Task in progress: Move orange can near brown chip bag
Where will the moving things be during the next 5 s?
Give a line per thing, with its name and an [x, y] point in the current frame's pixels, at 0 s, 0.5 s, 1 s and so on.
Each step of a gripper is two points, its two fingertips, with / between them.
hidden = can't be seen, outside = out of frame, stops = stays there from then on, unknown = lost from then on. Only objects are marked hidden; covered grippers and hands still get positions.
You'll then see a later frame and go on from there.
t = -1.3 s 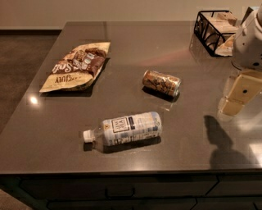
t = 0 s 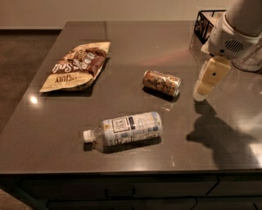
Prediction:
orange can: [162, 83] [162, 83] [162, 83] [161, 82] [159, 80] [154, 78] [142, 73] [131, 68] [124, 67] [120, 69] [119, 69]
robot gripper: [198, 99]/[204, 74] [185, 96]/[191, 72] [173, 98]/[180, 74] [164, 100]/[172, 76] [161, 94]/[166, 75] [155, 89]/[159, 73] [144, 84]/[148, 69] [133, 78]/[136, 64] [125, 77]/[129, 64] [121, 78]/[125, 64] [120, 80]/[124, 63]

